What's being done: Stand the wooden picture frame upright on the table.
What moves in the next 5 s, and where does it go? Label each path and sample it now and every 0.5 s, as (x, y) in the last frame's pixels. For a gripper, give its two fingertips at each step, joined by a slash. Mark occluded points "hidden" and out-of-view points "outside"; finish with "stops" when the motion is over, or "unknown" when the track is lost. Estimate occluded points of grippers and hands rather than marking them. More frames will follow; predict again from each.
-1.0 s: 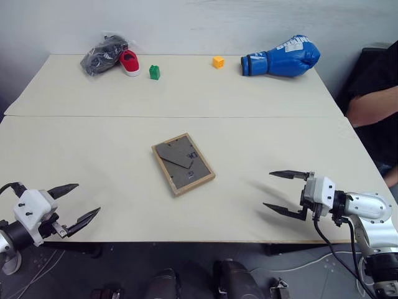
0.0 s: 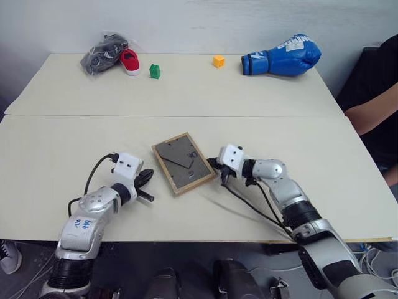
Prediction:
wooden picture frame: (183, 164) (181, 172) (187, 181) (187, 181) (187, 181) (188, 179) (190, 178) (185, 171) (191, 171) (194, 170) (195, 169)
left gripper: (153, 170)/(154, 172) (159, 174)/(160, 177) (162, 183)/(161, 186) (153, 192)/(151, 194) (173, 182)/(168, 184) (185, 186)/(176, 190) (188, 188)/(182, 190) (180, 186)/(176, 185) (183, 189)/(179, 185) (187, 189)/(183, 185) (190, 188)/(185, 184)
right gripper: (206, 159)/(206, 162) (204, 181)/(203, 182) (218, 189)/(218, 191) (221, 186)/(221, 188) (210, 184)/(210, 186) (208, 183)/(208, 184) (210, 183)/(210, 184) (228, 175)/(226, 188) (218, 157)/(215, 185) (196, 155)/(193, 188) (198, 156)/(193, 186)

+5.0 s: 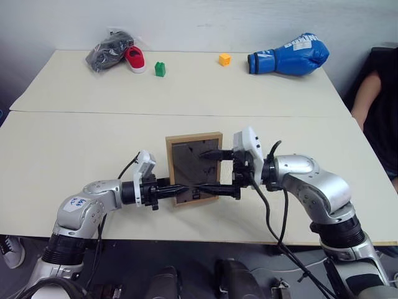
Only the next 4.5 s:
wooden picture frame: (195, 169) (195, 168) (189, 159) (194, 173) (196, 167) (209, 149) (226, 124) (222, 129) (220, 137) (219, 143)
left gripper: (190, 188)/(185, 184) (191, 186)/(187, 183) (185, 177)/(182, 178) (185, 184)/(182, 186) (187, 178)/(184, 179) (171, 173)/(163, 170) (139, 173)/(127, 154) (146, 180)/(135, 159) (148, 183)/(138, 160) (149, 188)/(139, 163)
right gripper: (198, 156)/(193, 186) (195, 166)/(195, 201) (223, 155)/(223, 192) (213, 138)/(210, 168) (202, 145)/(204, 158) (207, 141)/(209, 145) (215, 135)/(218, 133) (214, 150)/(220, 142) (213, 165)/(221, 153) (220, 182)/(226, 164)

